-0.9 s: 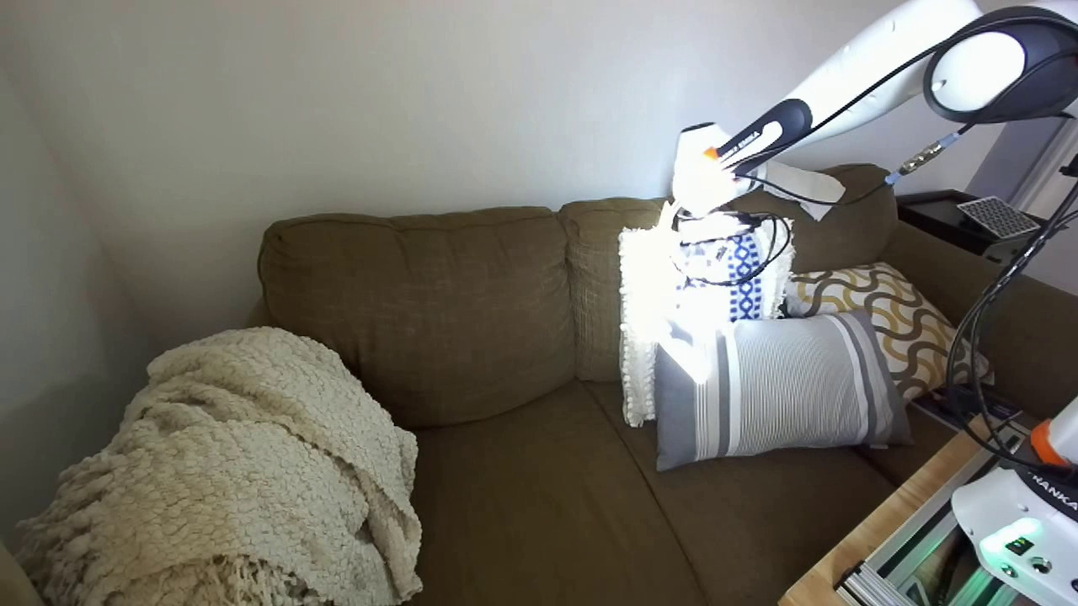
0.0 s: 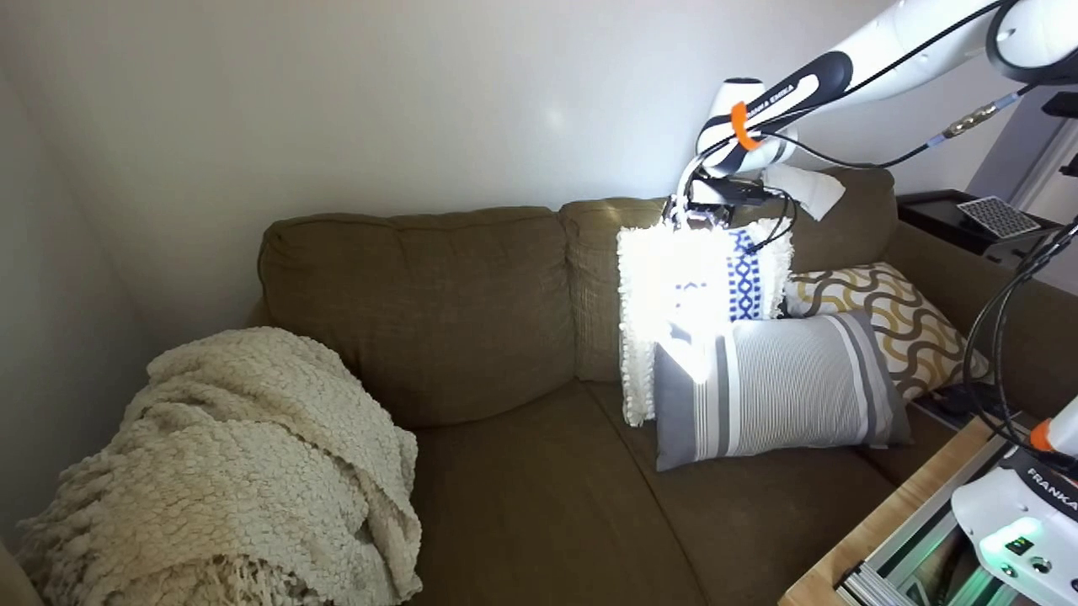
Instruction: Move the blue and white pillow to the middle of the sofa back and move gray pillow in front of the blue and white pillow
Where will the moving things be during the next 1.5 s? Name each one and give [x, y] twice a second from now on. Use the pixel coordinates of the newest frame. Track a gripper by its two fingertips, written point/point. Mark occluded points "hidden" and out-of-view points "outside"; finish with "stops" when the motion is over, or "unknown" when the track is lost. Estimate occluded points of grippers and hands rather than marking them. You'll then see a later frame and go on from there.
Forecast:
gripper: [708, 239]/[672, 237] [734, 215]/[696, 210] [790, 191]/[745, 195] [816, 155]/[768, 168]

